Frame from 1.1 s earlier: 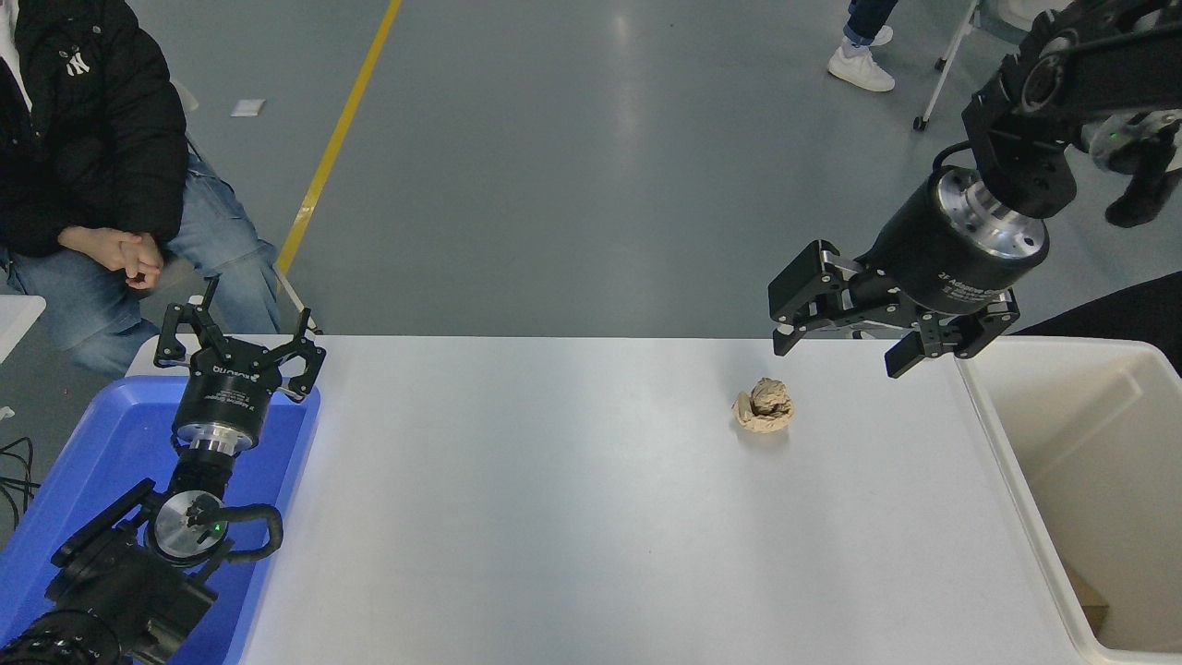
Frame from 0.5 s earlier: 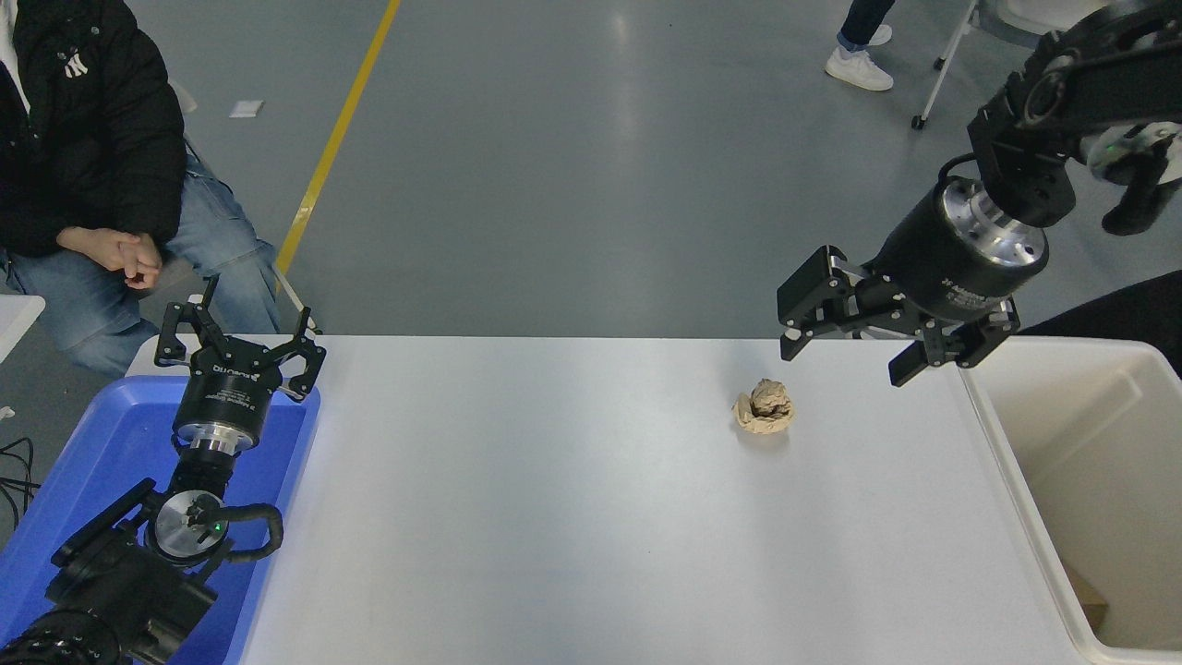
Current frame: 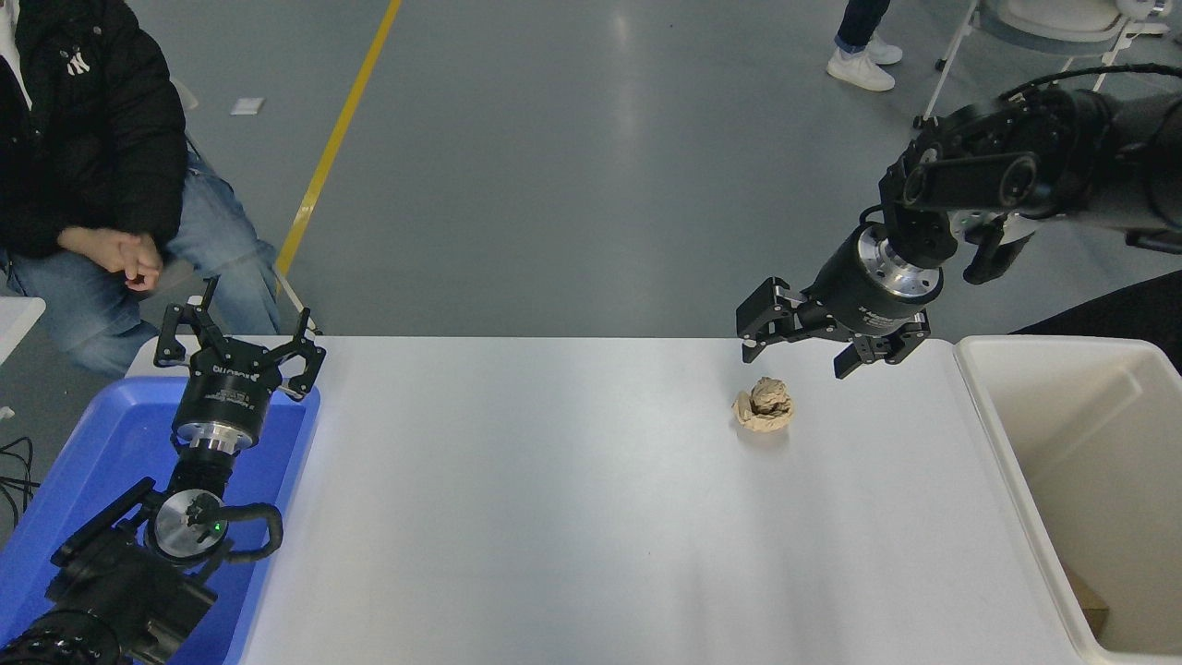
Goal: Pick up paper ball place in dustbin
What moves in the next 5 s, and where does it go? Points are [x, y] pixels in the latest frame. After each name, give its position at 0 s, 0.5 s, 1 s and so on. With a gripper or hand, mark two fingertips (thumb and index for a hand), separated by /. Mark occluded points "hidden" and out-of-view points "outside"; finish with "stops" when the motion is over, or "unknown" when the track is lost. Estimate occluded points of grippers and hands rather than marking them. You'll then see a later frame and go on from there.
crumpled brown paper ball: [765, 406] [765, 406] [765, 406] [763, 406] [756, 404] [746, 401] [775, 328] [816, 245] [879, 224] [1065, 269] [1167, 385]
robot's right gripper: [749, 360]/[831, 375] [737, 385]/[803, 400] [751, 379]/[811, 401] [747, 390]/[802, 415] [777, 410]/[777, 410] [772, 415]/[772, 415] [802, 326]/[802, 326] [847, 226]/[847, 226] [886, 205]/[886, 205] [1108, 260]/[1108, 260] outside

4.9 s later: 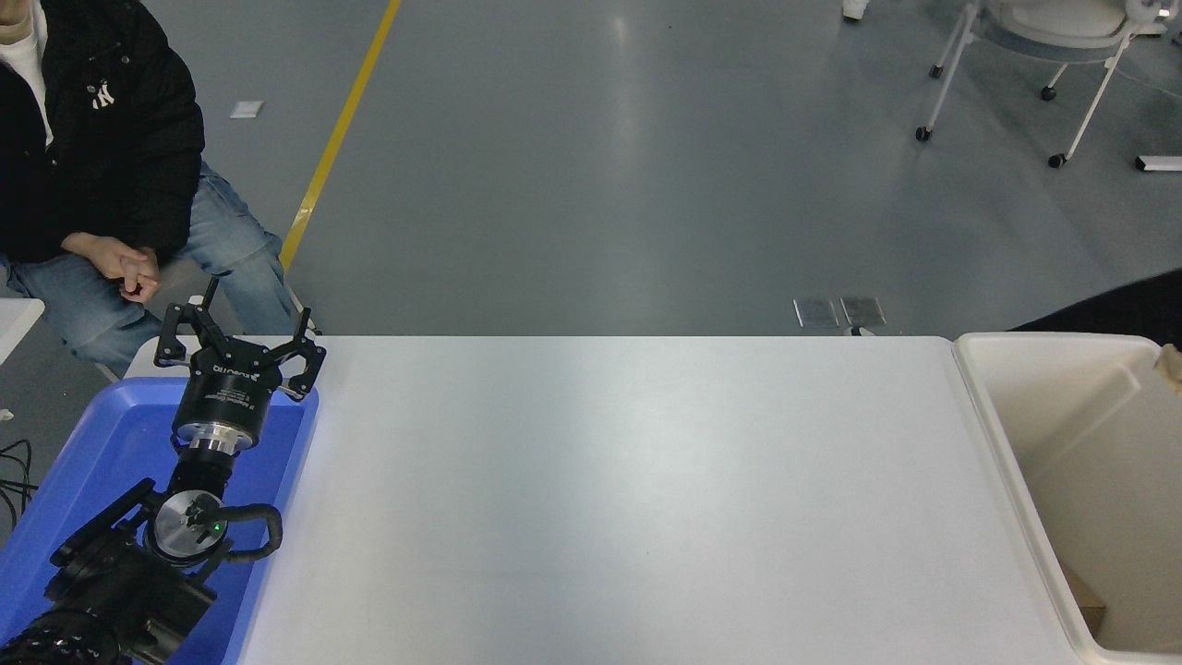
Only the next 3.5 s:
crumpled brown paper ball: [1175, 368] [1138, 454] [1077, 486] hidden hidden hidden hidden hidden
human hand on the left: [142, 253]/[153, 275] [128, 224]/[139, 250] outside outside [120, 150]/[113, 170] [257, 97]/[251, 117] [369, 120]/[361, 136] [500, 145]/[493, 162]
human hand on the right: [126, 284]/[127, 297] [151, 237]/[157, 248] outside outside outside outside outside outside
robot's right gripper: outside [1166, 458]/[1166, 458] [1063, 481]/[1143, 515] [1059, 475]/[1138, 511] [1023, 408]/[1107, 425] [851, 363]/[935, 379] [762, 408]/[856, 415] [748, 383]/[849, 391]

